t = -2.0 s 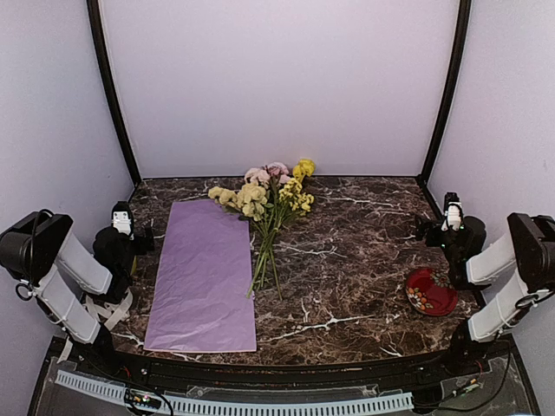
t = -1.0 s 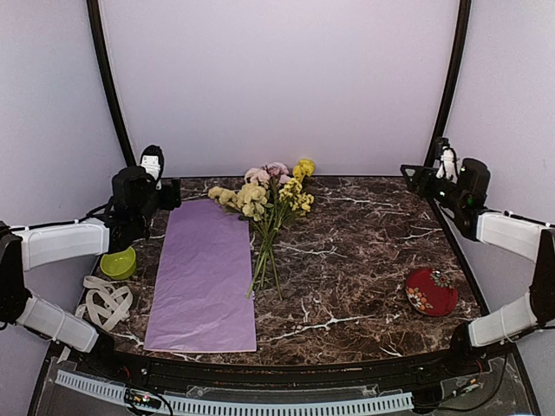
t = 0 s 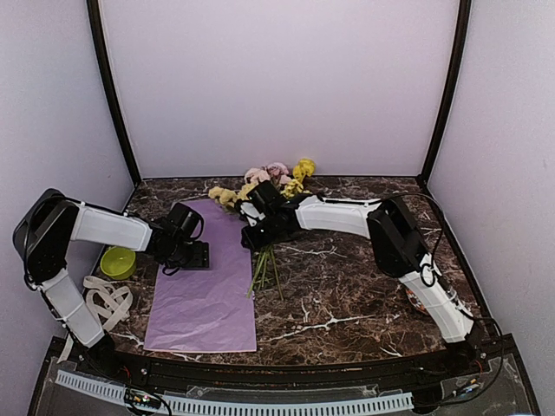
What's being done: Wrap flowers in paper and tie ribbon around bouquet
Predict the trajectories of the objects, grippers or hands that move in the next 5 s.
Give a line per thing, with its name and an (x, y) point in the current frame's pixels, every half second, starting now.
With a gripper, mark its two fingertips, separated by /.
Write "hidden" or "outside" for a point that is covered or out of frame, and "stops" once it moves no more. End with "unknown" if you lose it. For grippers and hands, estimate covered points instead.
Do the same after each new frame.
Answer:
pink and purple wrapping paper: (204, 276) (205, 274) (205, 274) (205, 274) (215, 276) (218, 276) (221, 276) (239, 263) (248, 224) (256, 186) (256, 183)
bunch of small yellow flowers: (290, 204) (313, 199) (332, 193) (351, 188) (359, 186) stops
pale yellow rose stem: (252, 218) (274, 212) (299, 212) (323, 212) (341, 208) stops
mauve rose stem: (272, 211) (292, 207) (314, 203) (336, 199) (345, 197) stops
bright yellow flower stem: (283, 211) (304, 209) (327, 205) (350, 200) (360, 198) stops
light pink rose stem: (265, 208) (280, 202) (298, 201) (317, 200) (324, 199) stops
robot's left gripper: (184, 261)/(208, 259) (186, 259)/(210, 258) (187, 252)/(211, 253) (156, 250)/(180, 244) (174, 248)/(197, 244) (181, 248)/(204, 244) (184, 248)/(207, 244) (196, 224)/(218, 224) (215, 197)/(238, 217) (242, 165)/(278, 200) (214, 154)/(227, 160)
robot's right gripper: (246, 244)/(253, 240) (292, 226)/(293, 226) (360, 216)/(362, 216) (329, 227)/(331, 227) (287, 233)/(297, 234) (253, 239)/(262, 243) (248, 235)/(251, 238) (248, 215)/(248, 215) (258, 124)/(258, 124) (267, 86)/(267, 86) (261, 92)/(262, 92)

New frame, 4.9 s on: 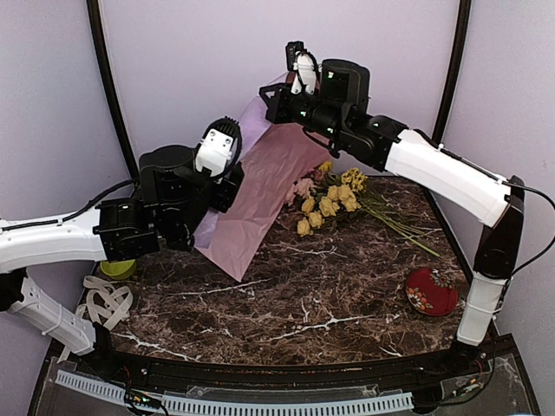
pink and purple wrapping paper: (258, 182) (237, 191) (215, 200) (200, 199) (213, 151) (282, 89) (293, 105) (274, 153) (263, 188) (259, 188) (258, 190)
robot's left gripper: (211, 151)/(238, 164) (219, 132)/(220, 132) (156, 117)/(156, 117) (172, 155)/(172, 155) (211, 86)/(211, 86) (243, 39)/(244, 39) (239, 44)/(239, 44) (203, 117)/(203, 117) (191, 179)/(191, 179) (187, 197)/(187, 197) (183, 200)/(183, 199)
robot's right gripper: (261, 91)/(262, 91) (280, 100)/(309, 93) (326, 133)/(353, 131) (318, 177)/(341, 177) (295, 187)/(314, 193) (333, 161)/(354, 169) (372, 147)/(400, 155) (366, 150)/(395, 155) (354, 177)/(380, 179) (348, 191)/(371, 196) (324, 208)/(333, 215)

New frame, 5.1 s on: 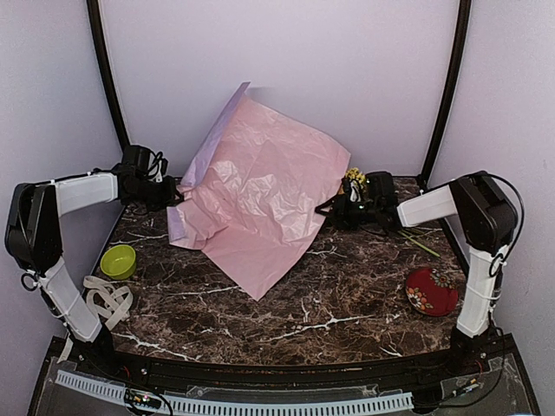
pink and purple wrapping paper: (258, 191) (255, 196) (244, 204) (252, 245) (257, 265) (258, 270) stops
robot's left gripper: (183, 199)/(183, 199) (177, 197)/(177, 197) (158, 189)/(158, 189) (166, 218)/(166, 218) (154, 223)/(171, 222) (183, 232)/(199, 238) (186, 268)/(202, 274) (189, 252)/(205, 259) (196, 208)/(218, 215) (199, 211)/(221, 217) (201, 216)/(222, 222)
robot's right gripper: (317, 210)/(324, 216) (313, 206)/(314, 206) (333, 207)/(333, 207) (342, 260)/(342, 260) (348, 263)/(365, 266) (345, 227)/(365, 229) (340, 255)/(355, 253) (353, 253)/(369, 250) (392, 206)/(402, 205) (379, 193)/(389, 191) (373, 199)/(378, 197)

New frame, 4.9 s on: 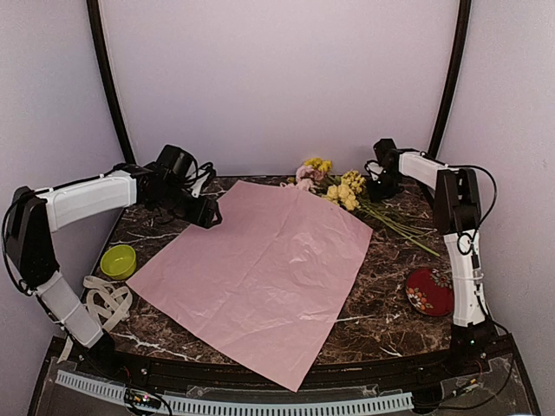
bunch of small yellow flowers: (359, 186) (372, 174) (371, 139) (266, 176) (257, 215) (253, 234) stops
pale yellow rose stem: (342, 208) (340, 208) (340, 208) (340, 208) (340, 208) (340, 208) (340, 208) (340, 208) (338, 207) (333, 206) (337, 195)
robot's right gripper: (372, 200)/(379, 198) (384, 186)/(385, 186) (377, 140)/(377, 140) (269, 195)/(269, 195) (251, 222)/(259, 224) (325, 180)/(338, 179) (389, 211)/(402, 206) (388, 211)/(399, 206) (378, 212)/(388, 205) (367, 210)/(373, 203) (373, 212)/(374, 210)

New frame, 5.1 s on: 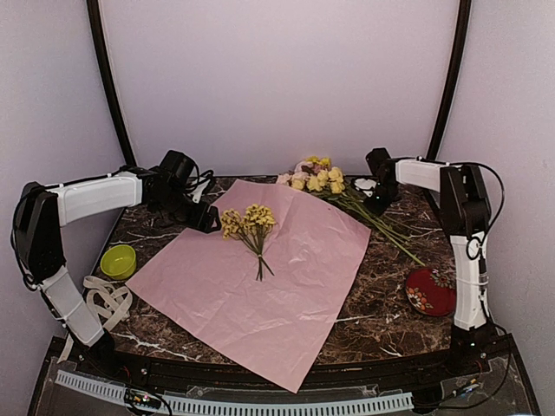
pale yellow rose stem: (338, 192) (347, 160) (355, 127) (272, 159) (240, 192) (238, 206) (230, 235) stops
mauve rose stem: (343, 197) (343, 197) (343, 197) (343, 197) (343, 197) (343, 197) (343, 197) (343, 197) (343, 197) (348, 196) (362, 194)
robot's right gripper: (375, 211)/(377, 209) (394, 188)/(396, 186) (383, 164)/(385, 164) (274, 215)/(276, 216) (242, 244)/(243, 244) (239, 252)/(242, 253) (245, 241)/(253, 242) (358, 190)/(366, 190) (361, 203)/(369, 201) (362, 209)/(368, 207) (368, 206)/(369, 206)

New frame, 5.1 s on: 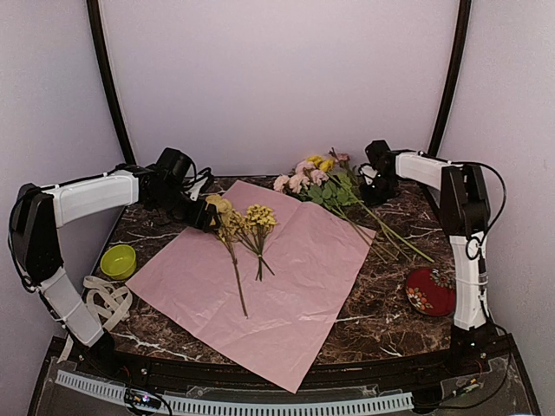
mauve rose stem: (363, 193) (375, 175) (301, 180) (254, 226) (245, 240) stops
bright yellow flower stem: (356, 199) (356, 199) (356, 199) (356, 199) (356, 199) (356, 199) (359, 198) (366, 193) (367, 185) (332, 150) (256, 205)
robot's right gripper: (370, 204)/(371, 204) (381, 189)/(381, 188) (298, 187)/(298, 187) (248, 233)/(248, 233) (251, 220)/(262, 223) (351, 197)/(370, 197) (364, 215)/(380, 209) (370, 213)/(371, 213) (382, 192)/(383, 192) (338, 162)/(339, 162) (250, 215)/(251, 215)

